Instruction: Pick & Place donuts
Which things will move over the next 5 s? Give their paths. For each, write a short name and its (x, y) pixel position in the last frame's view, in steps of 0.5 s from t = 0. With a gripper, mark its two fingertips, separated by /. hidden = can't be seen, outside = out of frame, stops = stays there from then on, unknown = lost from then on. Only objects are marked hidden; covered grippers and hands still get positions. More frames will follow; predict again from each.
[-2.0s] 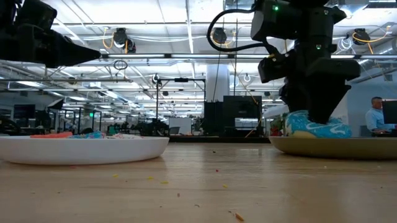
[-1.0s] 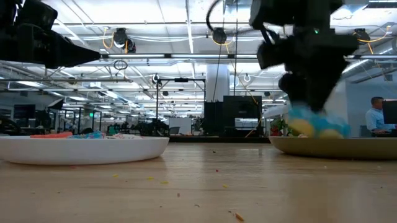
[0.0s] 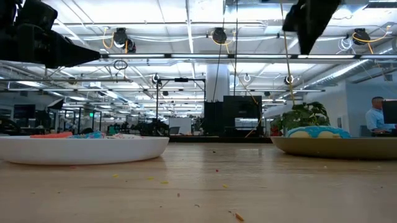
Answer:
chocolate striped donut: hidden hidden hidden hidden hidden hidden hidden hidden hidden (331, 20) (346, 65)
robot's right gripper: (307, 51)/(299, 61) (393, 18)/(386, 24) outside outside outside outside outside outside outside (316, 10)/(315, 12) (345, 63)/(345, 63)

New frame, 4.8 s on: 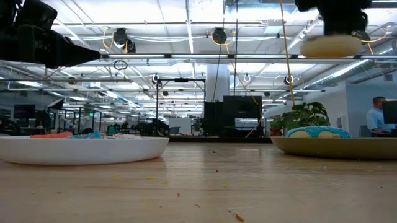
chocolate striped donut: (331, 46) (369, 94) (380, 117) (385, 134) (381, 136) (381, 139) (385, 137) stops
robot's right gripper: (315, 41)/(316, 41) (369, 89)/(369, 89) (374, 123)/(375, 124) (373, 130)/(373, 130) (366, 135)/(367, 135) (373, 134)/(374, 135) (370, 127)/(370, 129) (340, 83)/(340, 88) outside outside outside

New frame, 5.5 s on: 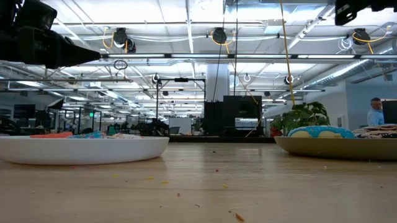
robot's left gripper: (103, 55)/(102, 55) (104, 44)/(103, 43) (108, 43)/(108, 43) (108, 49)/(108, 49) (106, 61)/(106, 61) (104, 67)/(104, 67) (105, 66)/(105, 66) stops
robot's right gripper: outside outside (325, 32)/(325, 32) (326, 30)/(326, 30) (332, 41)/(332, 41) (331, 44)/(331, 44) (333, 42)/(333, 42) (333, 38)/(333, 38) stops

